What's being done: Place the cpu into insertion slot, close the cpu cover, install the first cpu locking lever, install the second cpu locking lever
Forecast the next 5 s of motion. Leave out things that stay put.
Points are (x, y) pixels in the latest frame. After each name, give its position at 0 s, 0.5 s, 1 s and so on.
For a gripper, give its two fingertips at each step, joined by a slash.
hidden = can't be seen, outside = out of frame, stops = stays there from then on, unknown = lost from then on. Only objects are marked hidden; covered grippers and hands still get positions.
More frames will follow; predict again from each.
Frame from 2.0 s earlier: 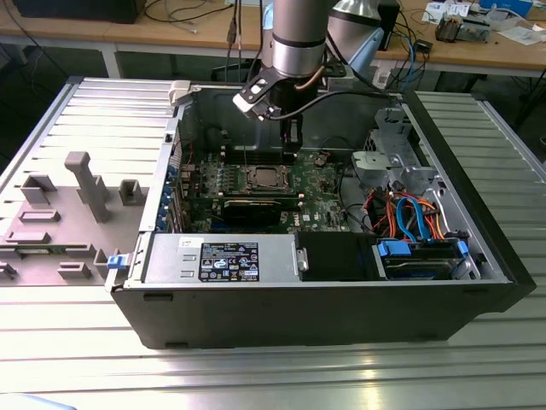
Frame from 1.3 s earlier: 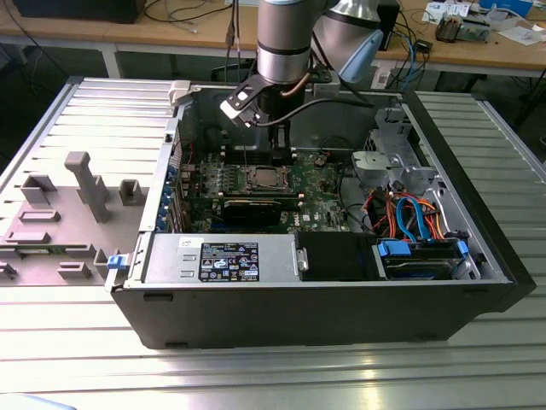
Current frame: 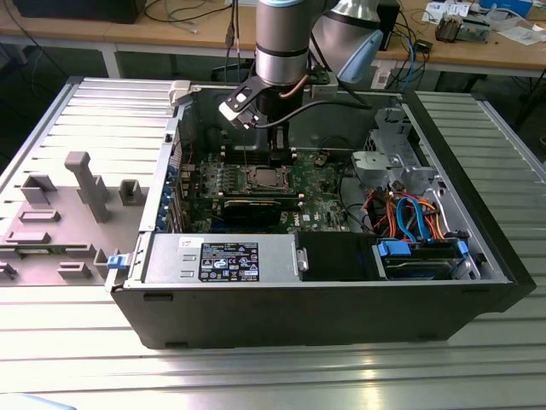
gripper: (275, 171)/(275, 170) (275, 171)/(275, 170) (271, 171)/(271, 171) (266, 172)/(266, 172) (261, 174)/(261, 174) (258, 176)/(258, 175) (255, 178)/(255, 178) (267, 181)/(267, 181) stops

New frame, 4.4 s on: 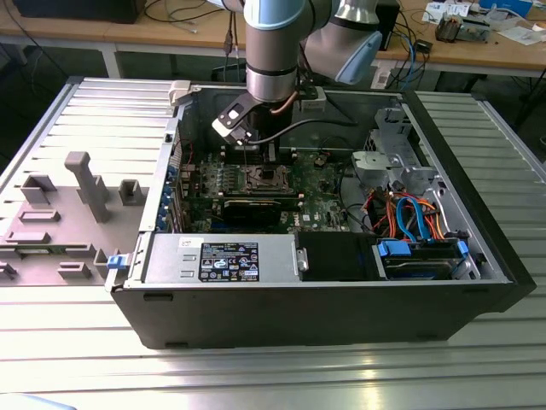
gripper: (267, 181)/(267, 181) (267, 181)/(267, 181) (268, 179)/(268, 178) (268, 175)/(268, 175) (268, 173)/(268, 173) (268, 171)/(268, 171) (268, 168)/(268, 168) (269, 164)/(269, 164) (269, 160)/(269, 160) stops

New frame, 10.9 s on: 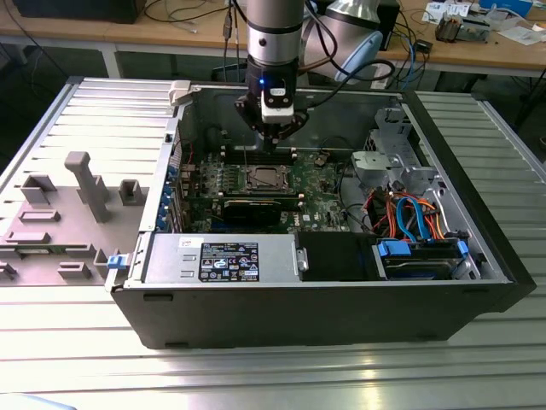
gripper: (269, 155)/(269, 155) (269, 155)/(269, 155) (269, 155)/(269, 155) (269, 155)/(268, 155) (268, 155)/(268, 155) (268, 155)/(268, 155) (268, 155)/(268, 155) (265, 155)/(265, 155) (263, 155)/(263, 155) (260, 155)/(260, 155) (257, 155)/(256, 155)

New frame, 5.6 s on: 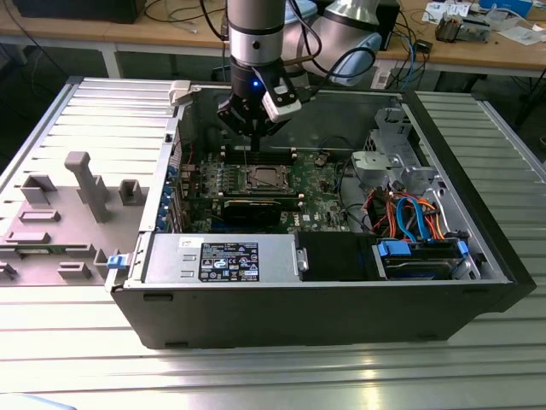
gripper: (255, 155)/(254, 155) (253, 155)/(253, 155) (253, 155)/(252, 155) (252, 155)/(252, 155) (250, 155)/(250, 155) (248, 155)/(247, 155) (245, 155)/(245, 155) (242, 155)/(242, 155) (240, 155)/(239, 155) stops

